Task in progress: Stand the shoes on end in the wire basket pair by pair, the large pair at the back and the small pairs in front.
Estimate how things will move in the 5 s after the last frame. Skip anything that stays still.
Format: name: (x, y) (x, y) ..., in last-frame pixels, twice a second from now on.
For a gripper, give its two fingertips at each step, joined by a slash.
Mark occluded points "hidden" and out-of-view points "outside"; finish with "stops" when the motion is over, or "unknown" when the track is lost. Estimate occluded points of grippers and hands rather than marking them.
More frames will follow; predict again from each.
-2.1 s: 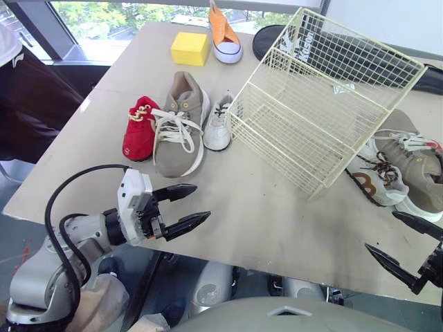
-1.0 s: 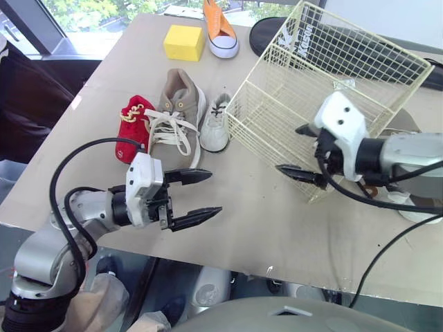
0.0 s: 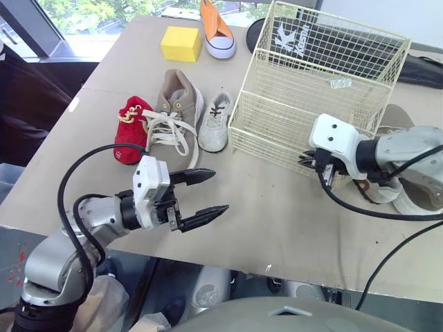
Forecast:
cream wire basket: (315, 95) (298, 95) (296, 95) (300, 95) (282, 96) (265, 96) (254, 97) (264, 96) stops
large taupe sneaker: (408, 161) (406, 161) (404, 160) (406, 163) (391, 155) (376, 147) (367, 142) (376, 147) (377, 147) (377, 147) (374, 145)
large taupe sneaker: (174, 124) (174, 125) (174, 125) (176, 124) (163, 128) (149, 132) (141, 134) (150, 131) stops
small white sneaker with brown laces: (370, 170) (367, 170) (366, 169) (368, 172) (356, 166) (344, 161) (336, 158) (343, 161) stops
small white sneaker with brown laces: (216, 122) (215, 122) (214, 122) (216, 122) (203, 124) (190, 126) (182, 127) (191, 124) stops
left gripper: (216, 173)/(229, 206) (215, 178)/(230, 210) (213, 177)/(227, 210) (213, 176)/(226, 210) (223, 174)/(234, 209) (234, 172)/(241, 208) (244, 171)/(247, 208) (251, 166)/(256, 205) (254, 160)/(261, 200) (255, 158)/(262, 199) (255, 168)/(260, 210)
right gripper: (300, 156)/(298, 163) (297, 161)/(293, 169) (299, 158)/(296, 166) (294, 142)/(291, 178) (320, 137)/(305, 171) (346, 132)/(318, 163) (380, 139)/(340, 165) (429, 162)/(389, 181) (433, 163)/(398, 179) (415, 165)/(385, 173) (401, 166)/(393, 167)

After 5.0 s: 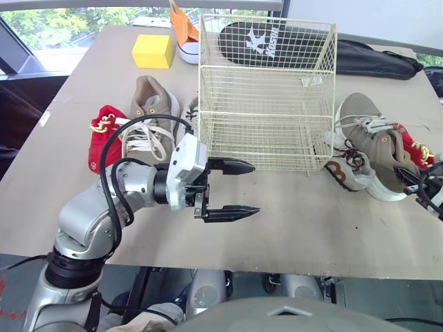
large taupe sneaker: (374, 145) (426, 59) (332, 80) (266, 149) (262, 134) (279, 77) (279, 64) (280, 48) (311, 8) (316, 17) (301, 44)
left gripper: (255, 168)/(260, 210) (255, 116)/(269, 151) (224, 59)/(228, 69) (229, 102)/(234, 120) (232, 111)/(238, 129) (239, 75)/(246, 87) (239, 66)/(246, 78) (222, 98)/(242, 120) (210, 124)/(231, 149) (199, 119)/(218, 150) (185, 109)/(206, 136)
right gripper: (401, 166)/(393, 167) outside (392, 83)/(391, 95) (328, 119)/(331, 135) (318, 106)/(316, 126) (338, 74)/(321, 105) (312, 71)/(301, 83) (318, 36)/(311, 43) outside (354, 0)/(349, 0) (332, 32)/(324, 64)

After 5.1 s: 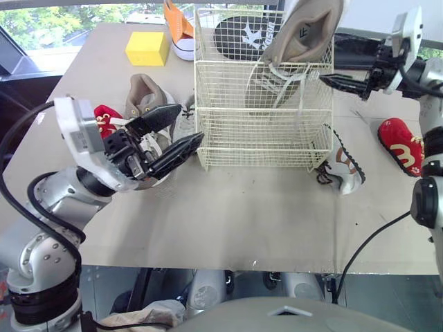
cream wire basket: (264, 90) (265, 90) (274, 91) (283, 91) (283, 90) (284, 89) (291, 89) (290, 88) (287, 87) stops
large taupe sneaker: (298, 50) (298, 50) (308, 52) (318, 53) (318, 51) (319, 50) (325, 51) (325, 51) (323, 51) (320, 52) (318, 52)
large taupe sneaker: (146, 131) (146, 131) (156, 130) (164, 129) (154, 107) (164, 47) (226, 7) (269, 17) (272, 35) (273, 41) (273, 42)
small white sneaker with brown laces: (338, 160) (339, 160) (344, 163) (350, 166) (350, 165) (351, 164) (357, 167) (356, 167) (355, 166) stops
small white sneaker with brown laces: (187, 124) (188, 124) (196, 123) (203, 123) (196, 119) (186, 113) (190, 111) (190, 110) (189, 111) (187, 113) (186, 114)
left gripper: (182, 107)/(204, 133) (130, 120)/(139, 125) (136, 126)/(142, 129) (151, 131)/(155, 135) (136, 114)/(141, 120) (125, 84)/(130, 91) outside outside (231, 17)/(252, 30) (212, 48)/(241, 77) (244, 141)/(249, 179)
right gripper: (328, 38)/(319, 77) (334, 90)/(327, 139) (318, 114)/(311, 173) (302, 125)/(295, 190) (307, 121)/(297, 182) (328, 106)/(305, 155) (357, 88)/(318, 126) (376, 87)/(330, 124) (388, 80)/(344, 121) (393, 98)/(356, 137) (397, 163)/(362, 185)

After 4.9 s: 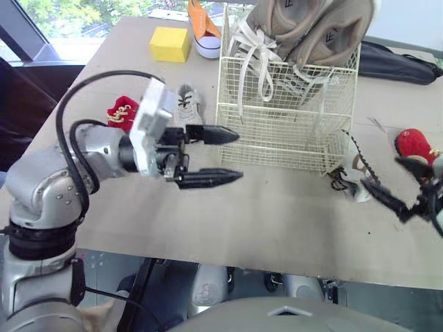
large taupe sneaker: (322, 53) (313, 51) (314, 52) (315, 52) (317, 52) (315, 51) (321, 51) (322, 52) stops
small white sneaker with brown laces: (354, 167) (351, 164) (353, 164) (361, 163) (405, 157) (343, 176) (283, 173) (277, 153) (289, 104) (303, 54) (317, 48)
left gripper: (239, 137)/(244, 174) (253, 148)/(259, 186) (255, 148)/(261, 187) (258, 148)/(264, 185) (256, 120)/(263, 146) (248, 88)/(254, 99) (262, 137)/(262, 159) (254, 139)/(258, 150) (258, 102)/(265, 106) (270, 52)/(278, 55) (256, 74)/(266, 85)
right gripper: (395, 158)/(361, 180) (393, 171)/(364, 187) (380, 173)/(363, 181) (374, 174)/(368, 174) (424, 173)/(419, 179) (377, 175)/(374, 188) (310, 152)/(314, 169) (327, 98)/(319, 131) (391, 5)/(365, 61) (385, 9)/(377, 34) (378, 17)/(370, 39)

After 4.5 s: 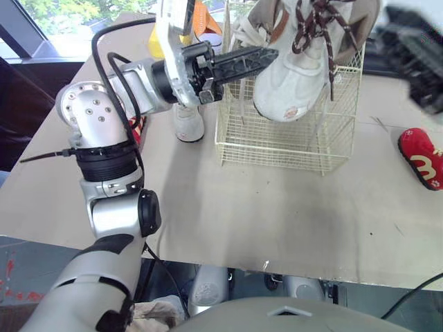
small white sneaker with brown laces: (302, 54) (316, 48) (329, 42) (341, 29) (329, 58) (316, 88) (311, 91) stops
small white sneaker with brown laces: (188, 112) (188, 112) (188, 112) (187, 113) (188, 113) (188, 114) (188, 114) (187, 114) (187, 114) (188, 113) (188, 84)
left gripper: (271, 50)/(279, 53) (257, 73)/(267, 83) (244, 95)/(254, 114) (228, 122)/(238, 149) (219, 127)/(230, 155) (210, 131)/(223, 160) (206, 132)/(219, 160) (205, 130)/(219, 157) (213, 129)/(228, 153) (165, 112)/(172, 112) (165, 78)/(172, 78)
right gripper: (386, 8)/(377, 33) (379, 17)/(370, 38) (372, 25)/(364, 43) (370, 22)/(362, 37) (355, 54)/(342, 74) (339, 85)/(322, 111) (351, 77)/(336, 118) (415, 64)/(374, 101) (380, 77)/(352, 116) (302, 100)/(288, 153) (307, 103)/(291, 152)

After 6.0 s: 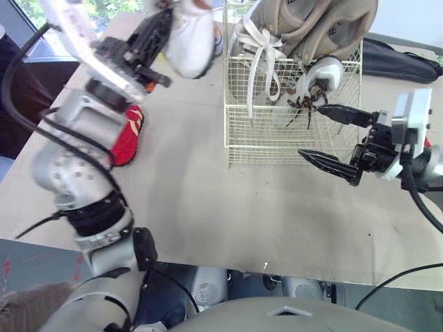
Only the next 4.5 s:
cream wire basket: (293, 84) (293, 85) (302, 86) (295, 89) (284, 89) (284, 89) (284, 89) (292, 87) (284, 87) (285, 87)
large taupe sneaker: (326, 47) (325, 48) (336, 51) (327, 53) (315, 52) (317, 51) (318, 51) (328, 51) (317, 50) (317, 49)
large taupe sneaker: (280, 37) (281, 38) (291, 40) (280, 43) (269, 43) (270, 43) (270, 42) (278, 40) (269, 41) (269, 40)
small white sneaker with brown laces: (188, 24) (254, 35) (275, 59) (284, 92) (266, 92) (266, 91) (266, 91) (272, 91) (265, 89) (265, 89)
left gripper: (164, 10)/(172, 9) (226, 26)/(236, 31) (249, 58)/(260, 71) (246, 83)/(270, 109) (205, 93)/(236, 115) (183, 94)/(214, 112) (161, 95)/(192, 109) (164, 110)/(186, 127) (223, 128)/(238, 160) (253, 124)/(269, 160)
right gripper: (316, 109)/(298, 151) (325, 102)/(300, 144) (332, 102)/(305, 144) (325, 103)/(300, 145) (306, 97)/(286, 140) (299, 101)/(282, 147) (292, 106)/(279, 154) (328, 131)/(305, 165) (396, 164)/(360, 182) (437, 170)/(423, 180)

